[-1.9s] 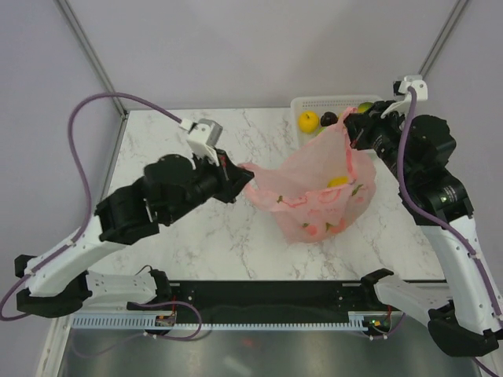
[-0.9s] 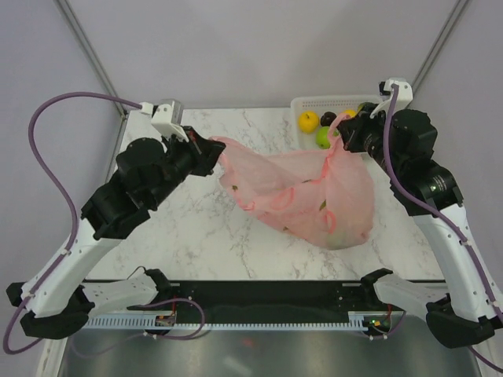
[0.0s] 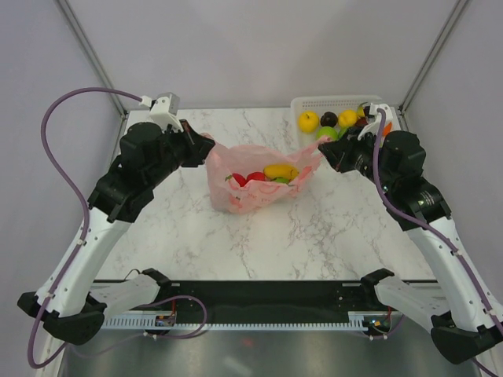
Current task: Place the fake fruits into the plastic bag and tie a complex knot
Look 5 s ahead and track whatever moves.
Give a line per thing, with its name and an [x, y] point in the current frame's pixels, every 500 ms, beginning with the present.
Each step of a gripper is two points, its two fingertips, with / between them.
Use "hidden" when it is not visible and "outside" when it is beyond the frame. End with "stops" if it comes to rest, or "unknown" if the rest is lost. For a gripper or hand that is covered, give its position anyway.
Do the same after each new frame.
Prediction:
pink peach-print plastic bag: [258, 177] [259, 185] [258, 184] [264, 186] [282, 195] [285, 197] stops
robot's left gripper: [213, 141]/[213, 141] [207, 149]/[207, 149] [207, 149]/[207, 149] [183, 134]/[213, 141] [265, 123]/[284, 149] [310, 137]/[320, 165] [317, 157]/[322, 175] [319, 169]/[324, 189] [315, 188]/[315, 188] [307, 167]/[313, 196] [322, 177]/[324, 208]
robot's right gripper: [320, 145]/[323, 144] [310, 157]/[327, 152] [316, 159]/[317, 159] [332, 143]/[332, 143] [335, 142]/[335, 142] [343, 145]/[343, 145] [353, 148]/[353, 148] [356, 149]/[356, 149] stops

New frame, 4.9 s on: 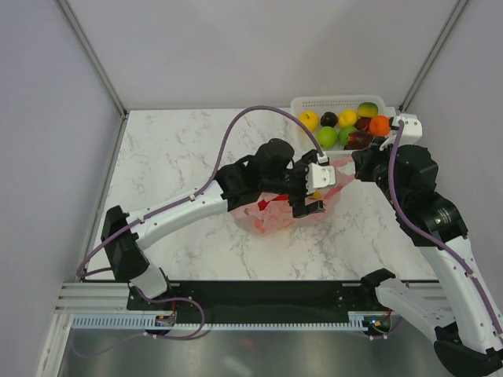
robot's left gripper: [321, 177]/[324, 208] [316, 160]/[325, 189] [310, 165]/[318, 187] [305, 183]/[305, 183] [301, 180]/[301, 180] [300, 179]/[300, 179] [302, 181]/[302, 181] [302, 182]/[302, 182] [302, 181]/[302, 181] [299, 174]/[304, 183] [297, 147]/[310, 175]
robot's right gripper: [355, 152]/[355, 152] [354, 152]/[354, 152] [354, 153]/[354, 153] [331, 163]/[359, 159] [340, 173]/[368, 161] [319, 181]/[344, 166] [309, 171]/[332, 158] [306, 163]/[329, 151] [303, 160]/[322, 152] [314, 159]/[315, 159] [313, 163]/[313, 163]

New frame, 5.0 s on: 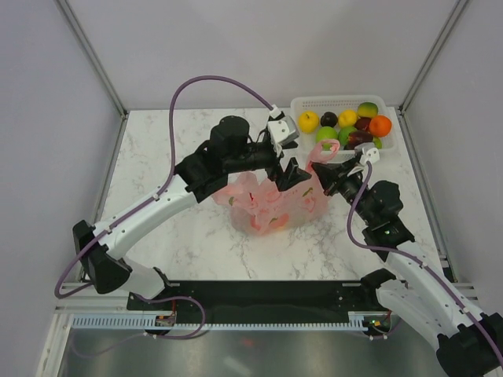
robot's left gripper: [299, 146]/[311, 175] [315, 145]/[324, 173] [324, 156]/[324, 156] [324, 152]/[324, 152] [322, 153]/[322, 153] [273, 114]/[298, 138] [213, 146]/[241, 166] [195, 165]/[222, 182] [219, 174]/[238, 198] [242, 161]/[255, 190] [261, 167]/[263, 174]
robot's right gripper: [313, 163]/[313, 163] [309, 167]/[309, 167] [311, 166]/[311, 166] [302, 168]/[322, 157] [298, 162]/[308, 157] [310, 159]/[310, 159] [314, 161]/[314, 161] [314, 160]/[314, 160] [314, 160]/[314, 160] [311, 161]/[311, 161] [309, 162]/[309, 162]

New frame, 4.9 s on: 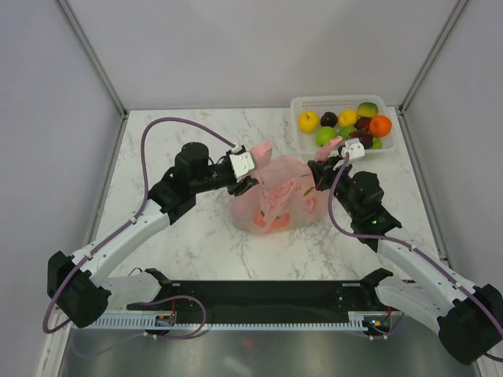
pink peach-print plastic bag: [280, 193] [279, 192] [276, 186] [274, 188] [273, 190] [274, 192] [275, 193] [275, 196] [267, 196] [265, 200] [266, 203]
robot's left gripper: [257, 163]/[263, 179] [253, 162]/[253, 162] [224, 152]/[224, 152] [207, 153]/[230, 171] [213, 149]/[232, 169] [229, 140]/[242, 165] [235, 141]/[242, 167] [245, 162]/[245, 165] [261, 158]/[261, 158] [241, 160]/[241, 160] [234, 160]/[246, 175]
robot's right gripper: [309, 161]/[309, 161] [317, 160]/[317, 160] [316, 156]/[316, 156] [315, 161]/[315, 161] [311, 162]/[311, 162] [308, 163]/[308, 163] [308, 165]/[308, 165] [306, 166]/[306, 166] [296, 167]/[296, 167] [288, 170]/[288, 170] [288, 171]/[288, 171]

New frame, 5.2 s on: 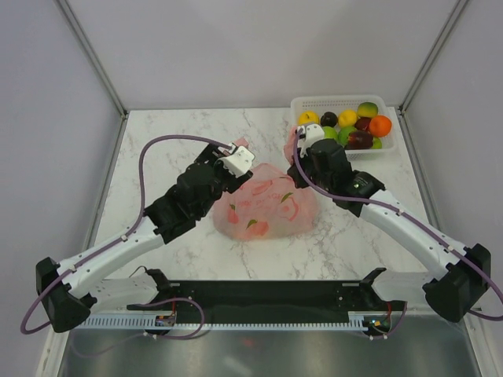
robot's left gripper: [219, 148]/[240, 164] [206, 155]/[234, 171] [191, 169]/[221, 178] [206, 172]/[233, 179] [204, 161]/[232, 162] [211, 158]/[236, 157] [226, 155]/[226, 155] [246, 164]/[246, 164] [234, 159]/[234, 159] [235, 163]/[235, 163] [240, 168]/[240, 168]
robot's right gripper: [289, 171]/[289, 171] [292, 170]/[292, 170] [293, 170]/[293, 170] [293, 170]/[293, 170] [293, 170]/[293, 170] [293, 170]/[293, 170] [293, 169]/[293, 169] [290, 172]/[290, 172] [272, 178]/[272, 178] [270, 179]/[270, 179] [273, 181]/[280, 177]

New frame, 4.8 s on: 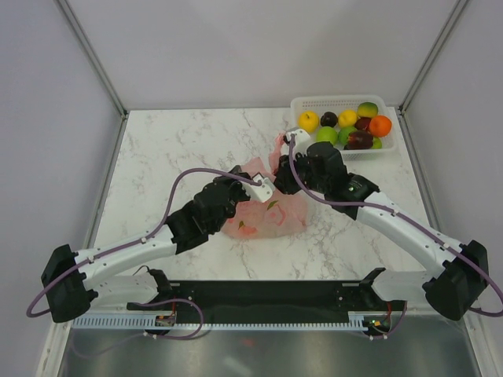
pink peach-print plastic bag: [265, 202] [264, 202] [263, 202] [263, 202] [263, 202] [262, 200] [262, 199] [261, 198] [255, 195] [253, 195] [250, 195]
robot's left gripper: [240, 166]/[240, 166] [241, 168]/[241, 168] [242, 169]/[242, 169] [242, 169]/[242, 169] [241, 169]/[243, 171] [241, 167]/[246, 173] [230, 157]/[230, 157] [227, 156]/[227, 156] [206, 146]/[206, 146] stops
robot's right gripper: [269, 180]/[273, 178] [269, 193]/[283, 181] [264, 199]/[278, 179] [262, 189]/[274, 172] [269, 178]/[269, 178] [273, 175]/[273, 175] [275, 179]/[287, 169] [267, 175]/[282, 164] [291, 160]/[291, 160] [287, 163]/[303, 160] [278, 162]/[285, 161]

